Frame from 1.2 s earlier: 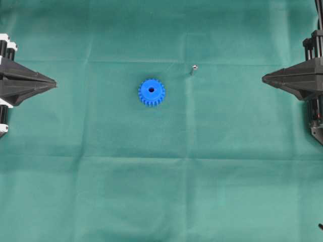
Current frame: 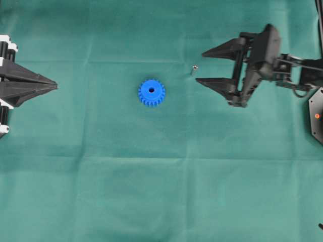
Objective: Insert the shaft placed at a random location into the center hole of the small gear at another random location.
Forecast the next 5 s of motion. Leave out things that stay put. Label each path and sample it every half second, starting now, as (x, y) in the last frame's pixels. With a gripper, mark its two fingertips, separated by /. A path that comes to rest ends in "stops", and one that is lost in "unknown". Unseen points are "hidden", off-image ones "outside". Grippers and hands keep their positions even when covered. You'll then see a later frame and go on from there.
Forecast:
small metal shaft: (194, 70) (194, 70) (194, 70) (193, 68) (192, 65) (184, 67) (169, 75) (156, 84) (153, 86) stops
robot's right gripper: (192, 81)/(198, 53) (184, 80)/(191, 55) (187, 68)/(189, 64) (187, 67)/(188, 63) (186, 60)/(188, 56) (185, 60)/(186, 56) (161, 73)/(162, 69) (147, 83)/(148, 79) (146, 85)/(147, 81) stops

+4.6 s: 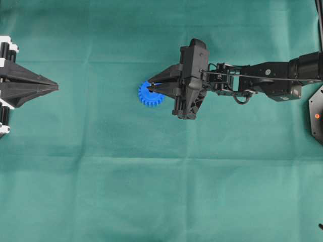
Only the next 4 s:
robot's right gripper: (145, 86)/(145, 82) (144, 84)/(144, 80) (141, 85)/(141, 81) (140, 84)/(141, 80) (142, 80)/(142, 76) (143, 86)/(144, 82) (143, 89)/(144, 85) (143, 91)/(145, 81) (139, 94)/(143, 69)

